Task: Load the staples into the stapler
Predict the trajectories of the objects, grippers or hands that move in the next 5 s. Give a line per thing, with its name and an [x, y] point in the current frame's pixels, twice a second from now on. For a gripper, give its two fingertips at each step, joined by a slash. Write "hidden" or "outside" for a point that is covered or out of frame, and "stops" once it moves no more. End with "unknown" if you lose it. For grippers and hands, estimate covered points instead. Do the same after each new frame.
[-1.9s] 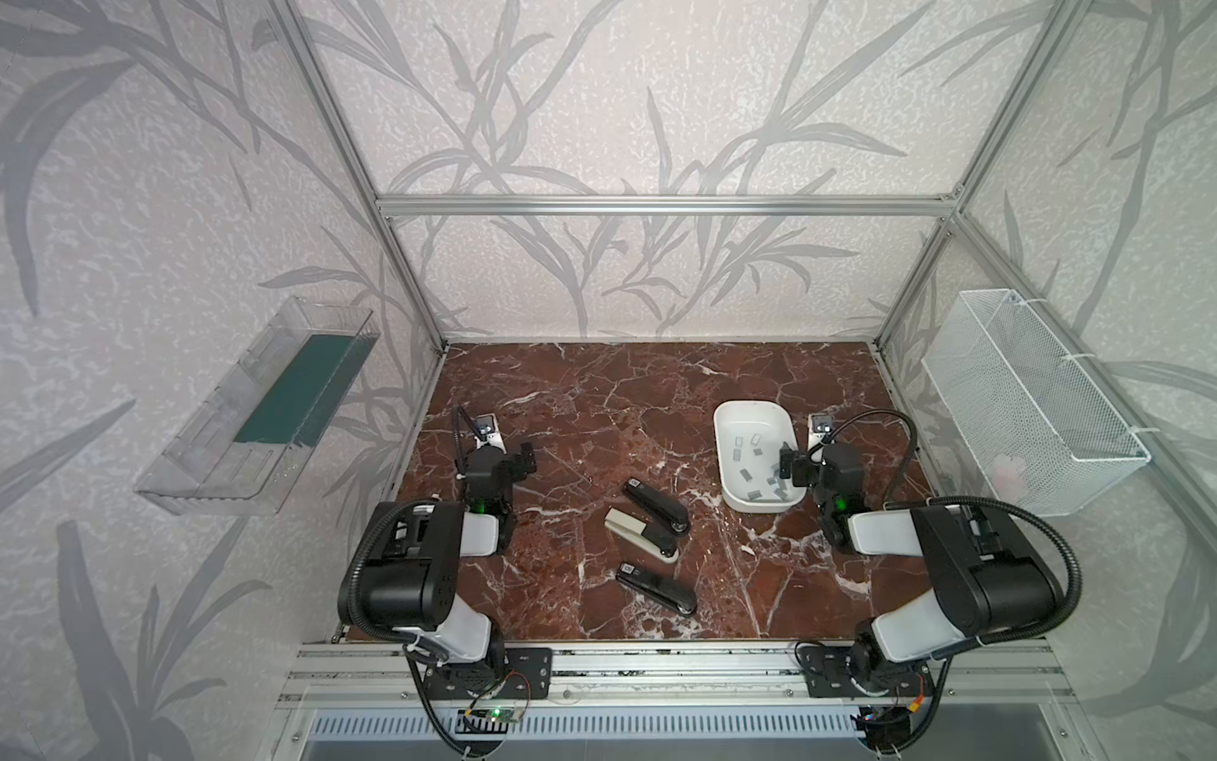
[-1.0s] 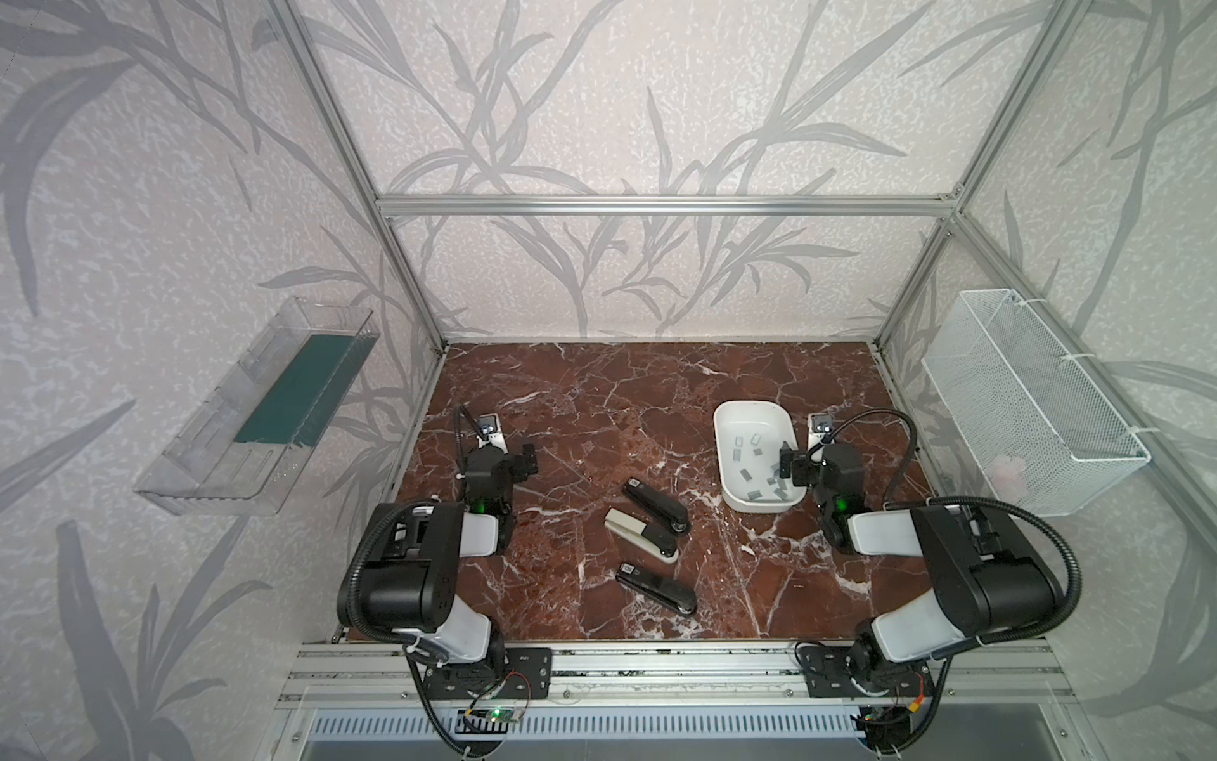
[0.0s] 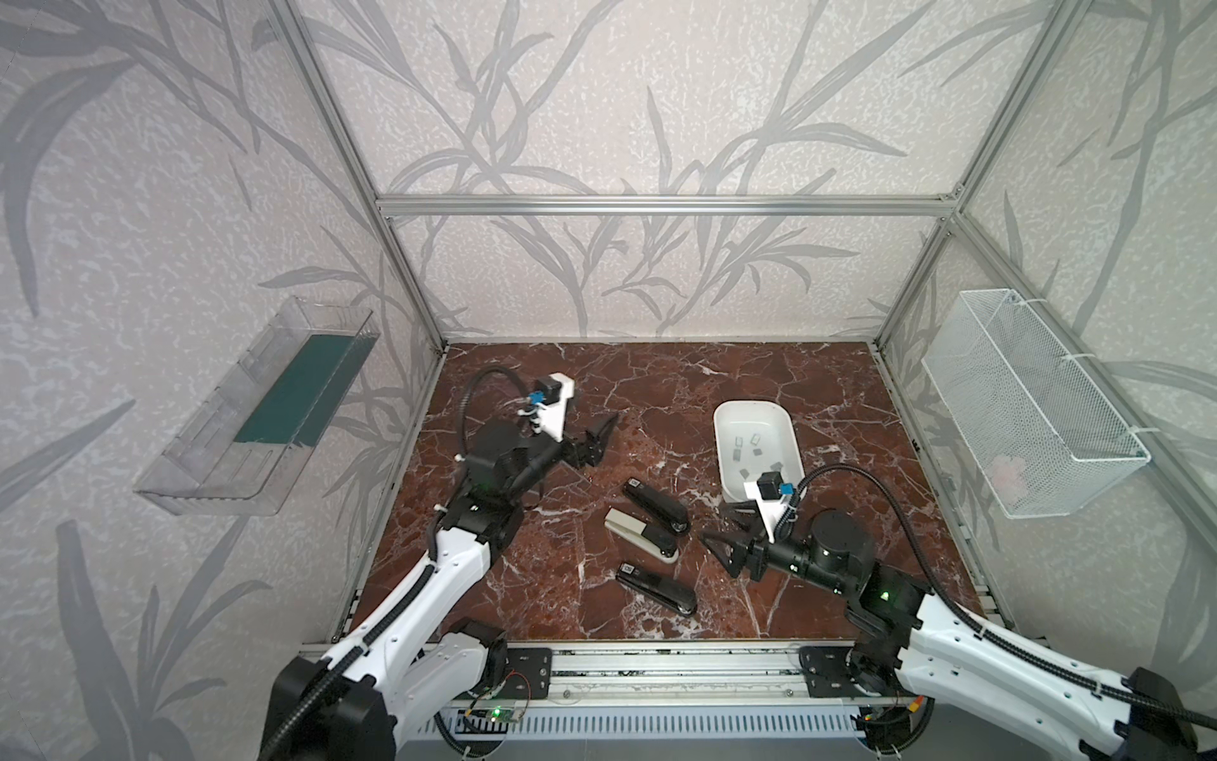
robot's left gripper: [582, 394]/[617, 416] [667, 534]/[666, 568] [683, 580]/[676, 615] [685, 578]/[678, 610] [683, 585]/[677, 611] [682, 587]/[679, 600] [671, 563]/[670, 576] [680, 559]/[679, 573] [678, 563]/[677, 577] [679, 562]/[677, 576] [669, 545]/[667, 560]
robot's right gripper: [699, 532]/[718, 508] [734, 567]/[750, 551] [732, 571]/[748, 553] [729, 575]/[745, 556] [726, 578]/[743, 557] [721, 581]/[737, 555] [717, 591]/[724, 560] [701, 594]/[706, 569] [692, 585]/[698, 558] [682, 579]/[684, 570] [685, 580]/[687, 572]

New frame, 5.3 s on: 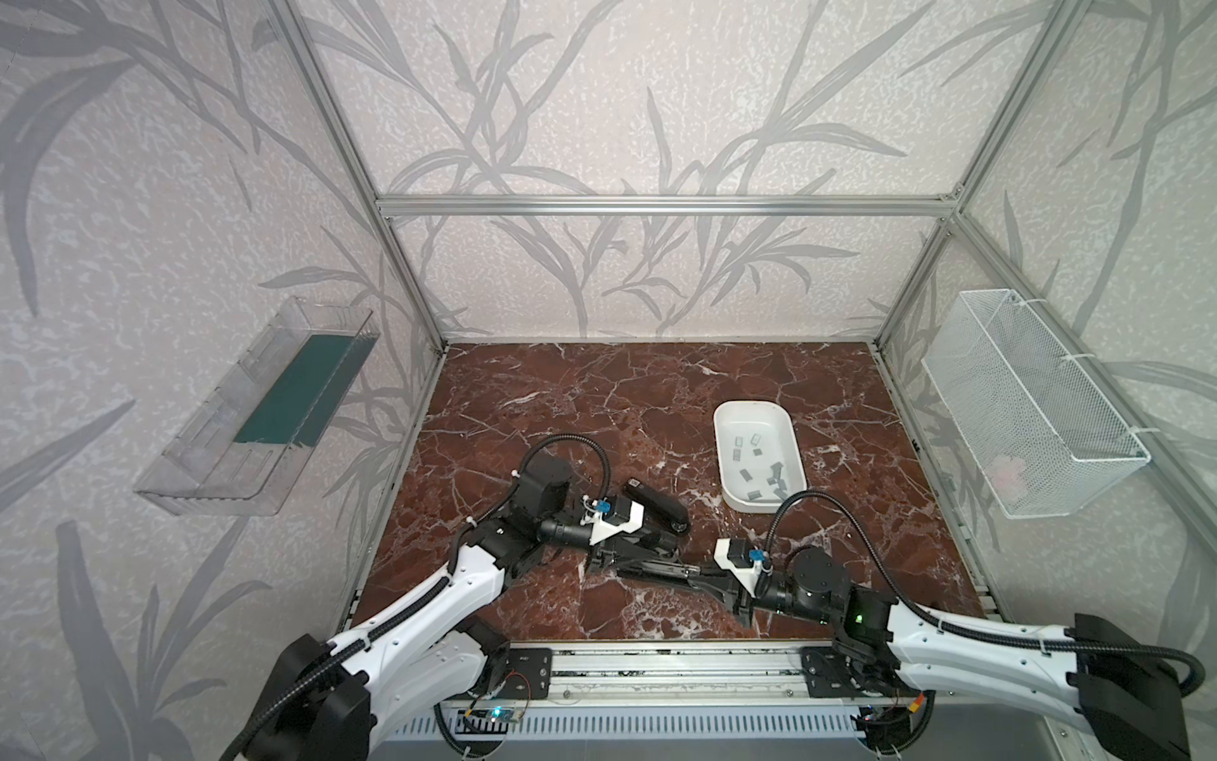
black stapler: [658, 571] [660, 576] [668, 569] [664, 589] [665, 595] [674, 578] [683, 560] [687, 554] [690, 552] [691, 555] [685, 575]
robot's left gripper: [658, 536]/[656, 550] [646, 538]/[647, 552] [630, 516]/[631, 530] [608, 475]/[615, 487] [608, 464]/[620, 480] [673, 551]/[678, 580] [689, 545]/[695, 572] [695, 535]/[704, 562] [698, 535]/[705, 558] [695, 512]/[705, 531] [647, 449]/[663, 463]
robot's right gripper: [689, 580]/[691, 572] [690, 591]/[692, 583] [693, 580]/[695, 573] [690, 594]/[693, 586] [686, 585]/[690, 578] [698, 571]/[703, 565] [700, 566]/[704, 561] [700, 567]/[705, 562] [702, 566]/[706, 561] [707, 564]/[712, 559] [696, 592]/[699, 586]

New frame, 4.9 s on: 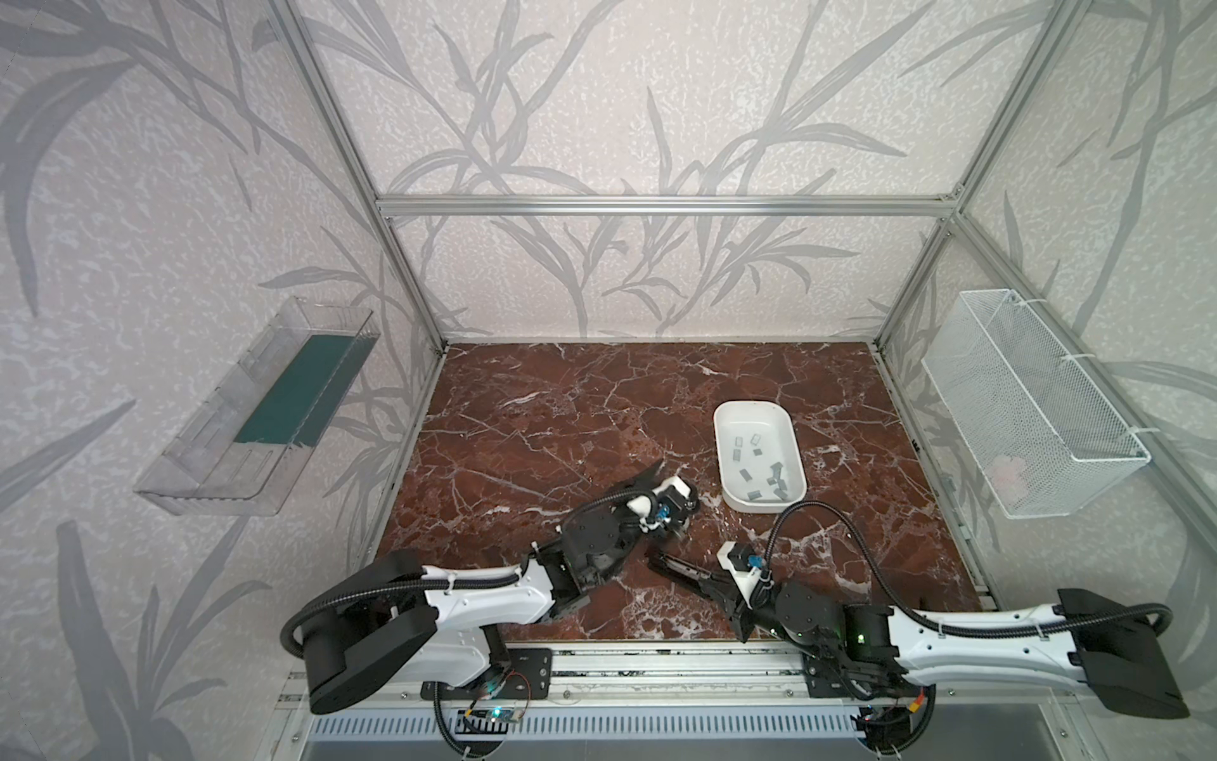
black stapler: [687, 575] [683, 573] [693, 557] [688, 553] [687, 552] [687, 550] [690, 548] [701, 546] [688, 570] [681, 572] [667, 564]
robot's left gripper: [663, 459]/[678, 475] [660, 485]/[674, 506] [678, 542]/[684, 568] [690, 539]/[696, 565] [691, 537]/[697, 563] [692, 535]/[697, 556] [691, 530]/[697, 546] [677, 514]/[684, 531] [697, 538]/[700, 563] [678, 515]/[685, 538] [635, 486]/[648, 508]

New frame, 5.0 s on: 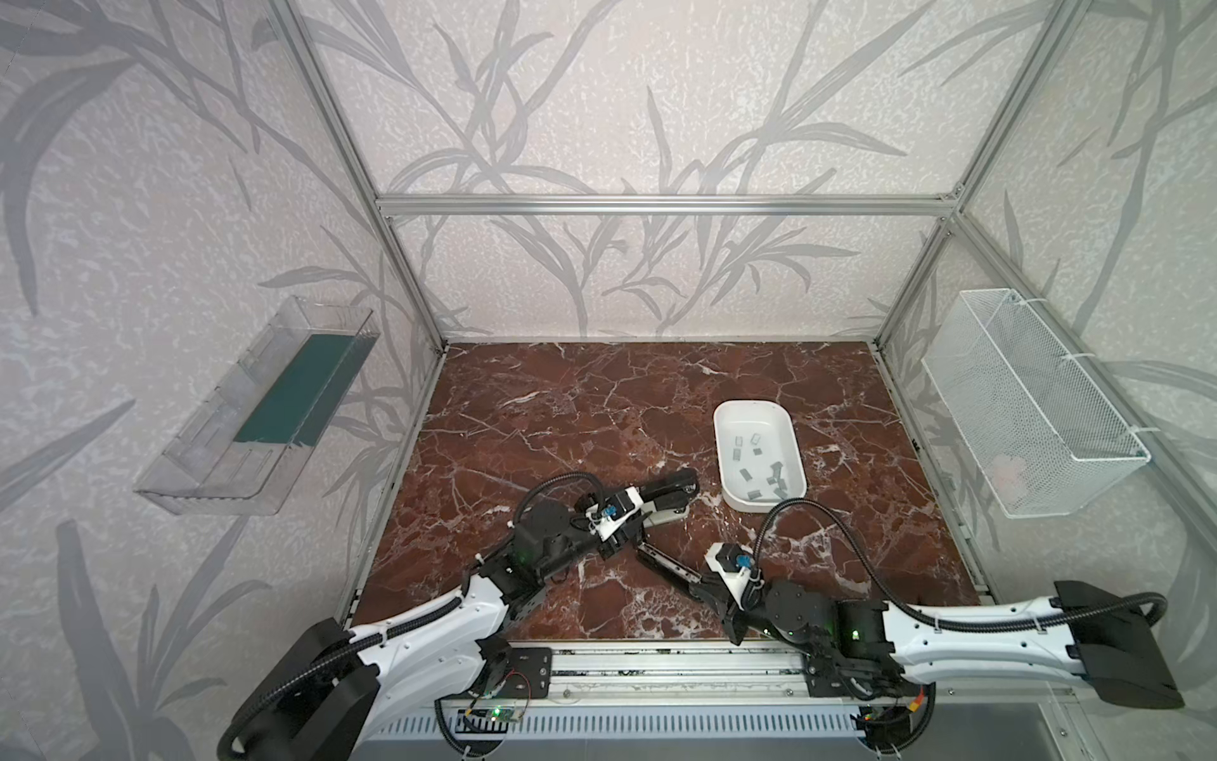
black stapler: [666, 563] [635, 556] [618, 560] [593, 549] [589, 532] [577, 531] [561, 527] [569, 508] [580, 516] stops
robot's left gripper: [633, 486]/[646, 507] [557, 468]/[577, 483] [544, 448]/[568, 463] [523, 434]/[554, 442] [513, 421]/[548, 424] [516, 411]/[547, 414] [517, 407]/[546, 409] [522, 401]/[549, 403] [527, 396]/[555, 399] [536, 394]/[563, 400] [629, 429]/[645, 453]
robot's right gripper: [690, 589]/[694, 583] [680, 595]/[683, 589] [658, 598]/[662, 592] [630, 589]/[634, 584] [637, 566]/[650, 553] [602, 579]/[613, 563] [581, 550]/[586, 546] [590, 544]/[599, 538] [611, 549]/[631, 531] [660, 502]/[680, 491] [686, 504]/[705, 493]

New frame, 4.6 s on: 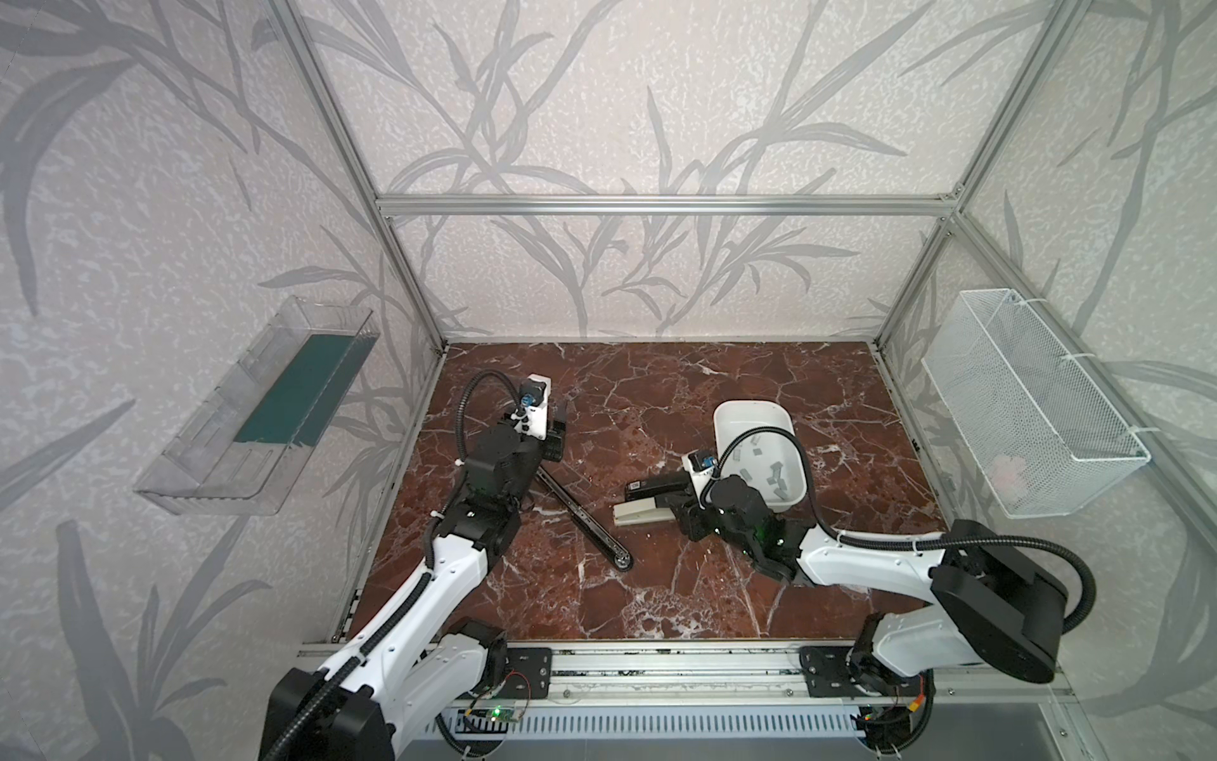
beige stapler: [650, 508] [650, 508] [650, 509] [650, 510] [650, 511] [653, 515] [662, 518] [666, 522] [663, 534] stops
robot's left gripper: [540, 394]/[567, 402] [654, 449]/[666, 476] [675, 483]/[680, 507] [672, 487]/[679, 510] [676, 497]/[682, 519] [680, 505]/[682, 516] [691, 503]/[691, 515] [688, 514]/[687, 527] stops
robot's right gripper: [666, 498]/[687, 487] [691, 502]/[709, 492] [717, 512]/[734, 506] [722, 514]/[739, 509] [719, 516]/[737, 510] [719, 515]/[737, 509] [707, 523]/[718, 513] [699, 523]/[708, 512] [689, 526]/[697, 513] [689, 541]/[694, 526] [684, 541]/[689, 527]

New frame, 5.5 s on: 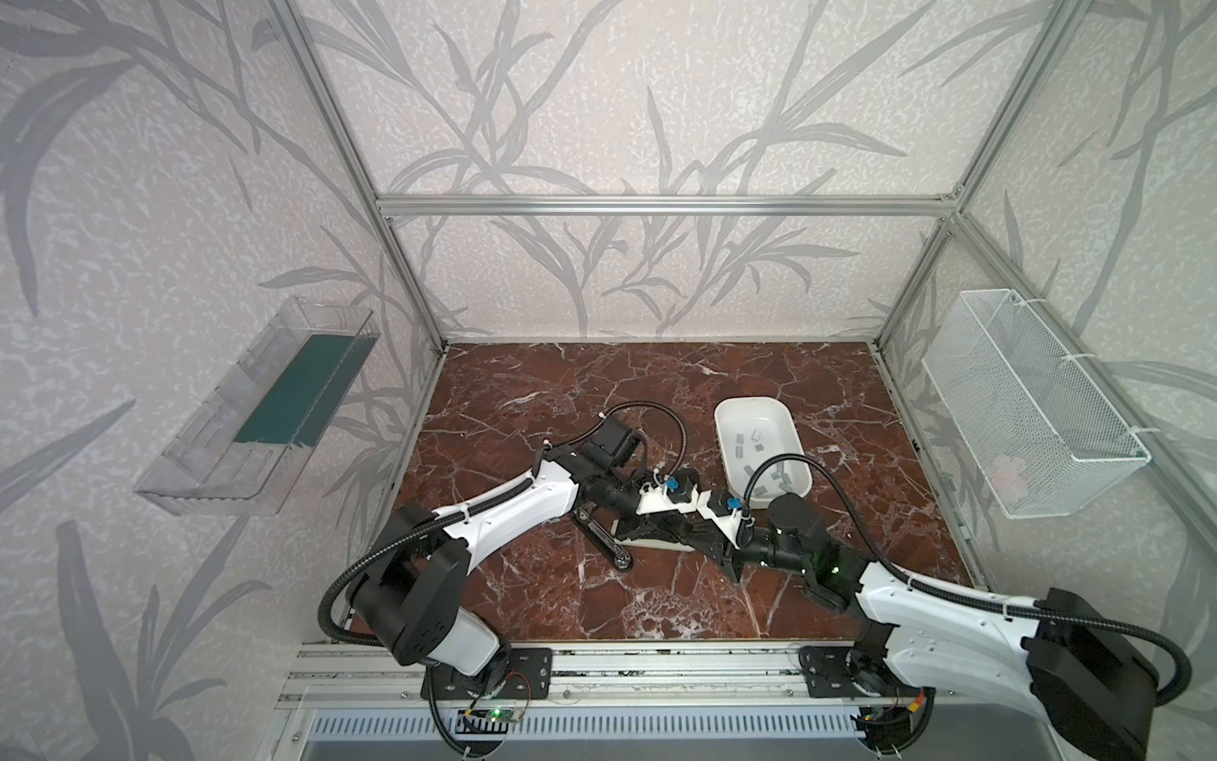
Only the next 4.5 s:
beige stapler: [656, 535] [656, 535] [656, 535] [655, 539] [660, 535] [664, 521] [665, 512] [647, 504] [626, 499] [616, 500]
robot's left gripper: [684, 526]/[682, 539] [685, 527]/[682, 540] [675, 518]/[673, 532] [659, 499]/[657, 512] [656, 493]/[657, 508] [636, 453]/[645, 471] [628, 442]/[638, 460] [606, 438]/[617, 455] [552, 413]/[568, 429] [540, 393]/[559, 410]
robot's right gripper: [683, 535]/[685, 529] [680, 537]/[684, 529] [677, 535]/[679, 529] [686, 550]/[689, 544] [685, 554]/[689, 548] [685, 551]/[689, 546] [688, 546]/[692, 542] [678, 548]/[682, 544] [657, 548]/[660, 544] [646, 541]/[650, 537]

